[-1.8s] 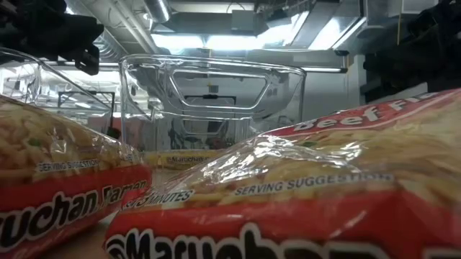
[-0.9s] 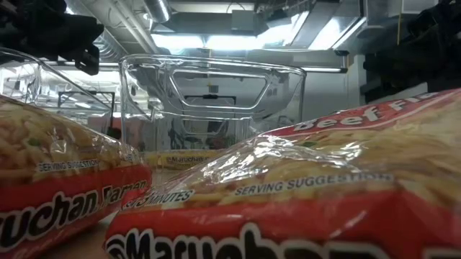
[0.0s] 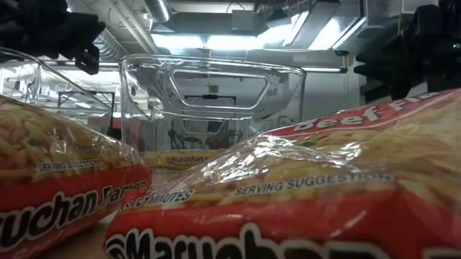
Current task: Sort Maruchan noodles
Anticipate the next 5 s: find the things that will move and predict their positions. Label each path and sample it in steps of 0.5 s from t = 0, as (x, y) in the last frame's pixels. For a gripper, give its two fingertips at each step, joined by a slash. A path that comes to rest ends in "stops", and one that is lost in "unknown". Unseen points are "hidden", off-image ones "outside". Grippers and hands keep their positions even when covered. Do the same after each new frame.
robot's left gripper: (101, 23)/(96, 19) (115, 12)/(113, 7) (106, 8)/(105, 3) (112, 11)/(113, 8) (126, 66)/(128, 65) (145, 75)/(147, 74) (86, 117)/(89, 118) (94, 131)/(96, 131) (92, 150)/(94, 151) (96, 154)/(96, 154) (103, 143)/(103, 143)
robot's right gripper: (355, 56)/(354, 68) (358, 34)/(355, 50) (358, 35)/(356, 51) (357, 39)/(355, 54) (356, 43)/(354, 58) (357, 43)/(354, 58) (356, 47)/(354, 62) (355, 52)/(354, 67) (355, 54)/(354, 68) (355, 59)/(354, 73) (355, 60)/(354, 74)

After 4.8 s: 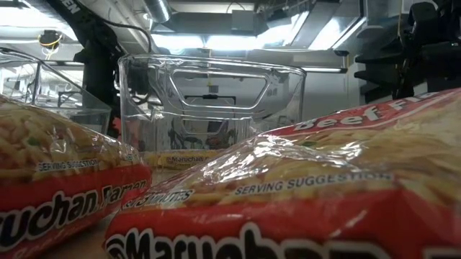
yellow Maruchan ramen packet: hidden hidden hidden hidden hidden hidden hidden (115, 142) (118, 144) (118, 121) (111, 94)
robot's left gripper: (96, 153)/(96, 153) (101, 133)/(101, 133) (121, 101)/(121, 101) (85, 134)/(86, 136) (87, 145)/(93, 146) (95, 148)/(101, 148) (94, 154)/(100, 154) (93, 158)/(95, 158) (101, 140)/(101, 140) (112, 94)/(112, 94) (125, 52)/(125, 52)

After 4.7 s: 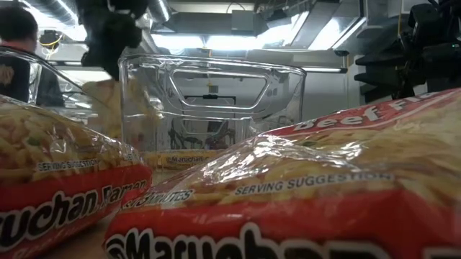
yellow Maruchan ramen packet: (117, 109) (107, 85) (96, 62) (85, 65) (75, 75) (65, 85) (61, 96) (58, 106) (55, 117) stops
robot's left gripper: (121, 78)/(121, 78) (112, 38)/(112, 38) (97, 26)/(97, 26) (99, 40)/(99, 40) (78, 43)/(79, 42) (63, 44)/(65, 40) (53, 40)/(54, 35) (120, 51)/(124, 51) (160, 60)/(164, 62) (140, 123)/(146, 121) (134, 152)/(141, 149)

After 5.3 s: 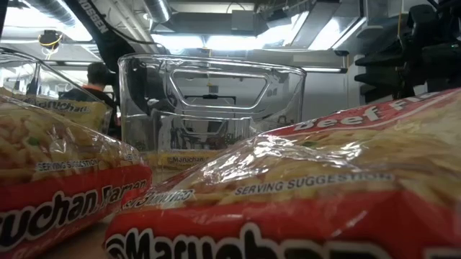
yellow Maruchan ramen packet: (163, 160) (163, 160) (165, 158) (168, 156) (170, 154) (170, 111) (170, 68) (138, 46) (115, 36) (106, 44) (95, 51)
robot's left gripper: (147, 153)/(154, 149) (147, 151)/(153, 148) (149, 154)/(156, 151) (158, 154)/(161, 152) (168, 142)/(168, 142) (162, 93)/(162, 93) (153, 33)/(153, 33) outside outside outside (89, 4)/(89, 4)

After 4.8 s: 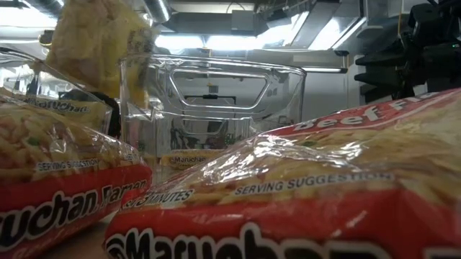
yellow Maruchan ramen packet: (101, 49) (86, 55) (77, 57) (71, 59) (65, 91) (63, 112) stops
robot's left gripper: outside (84, 11)/(84, 11) (78, 24)/(78, 24) (52, 25)/(52, 25) (7, 45)/(6, 45) (44, 54)/(45, 54) (171, 38)/(175, 38) (197, 73)/(200, 71) (181, 92)/(184, 89) (174, 95)/(176, 93) (148, 99)/(151, 98)
robot's right gripper: (355, 65)/(354, 78) (356, 63)/(354, 77) (356, 64)/(354, 77) (356, 64)/(354, 77) (356, 64)/(354, 77) (356, 64)/(354, 77) (355, 65)/(354, 78) (356, 48)/(355, 62) outside outside (302, 65)/(310, 66)

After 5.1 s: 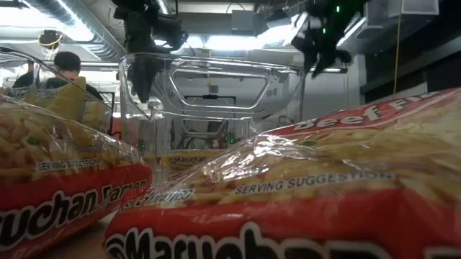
yellow Maruchan ramen packet: hidden hidden hidden hidden hidden hidden hidden (148, 63) (75, 2) (40, 8) (35, 14)
robot's left gripper: (144, 99)/(146, 98) (122, 112)/(125, 111) (137, 101)/(140, 100) (138, 96)/(142, 95) (137, 88)/(141, 87) (131, 87)/(135, 86) (123, 69)/(127, 69) (107, 51)/(110, 48) (99, 55)/(102, 53) (98, 52)/(100, 49) (37, 17)/(37, 8)
robot's right gripper: (300, 79)/(308, 81) (276, 124)/(284, 131) (248, 132)/(256, 139) (245, 148)/(254, 152) (247, 151)/(248, 151) (218, 124)/(218, 124) (192, 80)/(192, 80) (157, 29)/(157, 29) outside outside outside

